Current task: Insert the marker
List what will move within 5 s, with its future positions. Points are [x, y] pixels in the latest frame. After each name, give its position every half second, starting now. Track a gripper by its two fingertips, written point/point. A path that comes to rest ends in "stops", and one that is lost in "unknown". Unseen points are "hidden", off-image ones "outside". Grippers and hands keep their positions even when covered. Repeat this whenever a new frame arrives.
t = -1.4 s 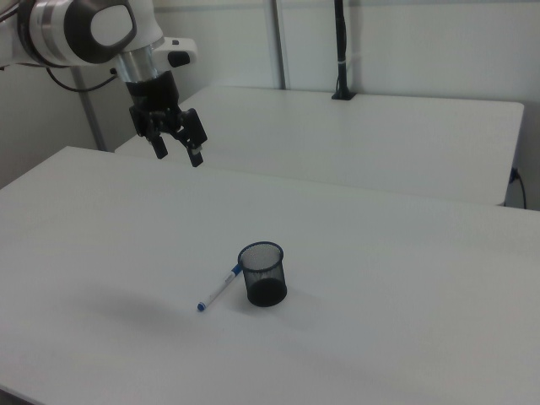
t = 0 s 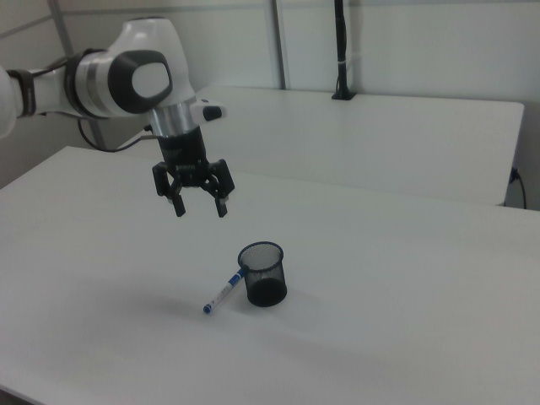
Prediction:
blue and white marker: [229, 286] [229, 286] [229, 286] [227, 285] [223, 284] [233, 240] [247, 214] [273, 231] [273, 243] [270, 256] [269, 265]
gripper: [223, 215]/[185, 215] [235, 255]/[205, 249] [242, 265]/[217, 258] [249, 273]/[231, 267] [245, 272]/[239, 270] [238, 201]/[232, 199] [286, 193]/[279, 191] [296, 201]/[288, 199] [279, 209]/[272, 207] [282, 220]/[274, 217] [296, 217]/[266, 206]

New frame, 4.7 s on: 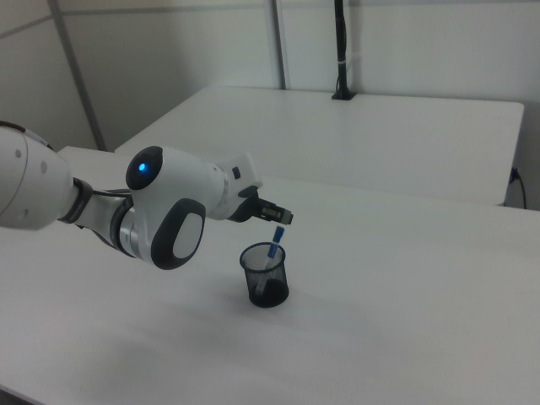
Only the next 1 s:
gripper: [289, 219]/[277, 215] [296, 216]/[264, 204] [267, 185]/[235, 174]

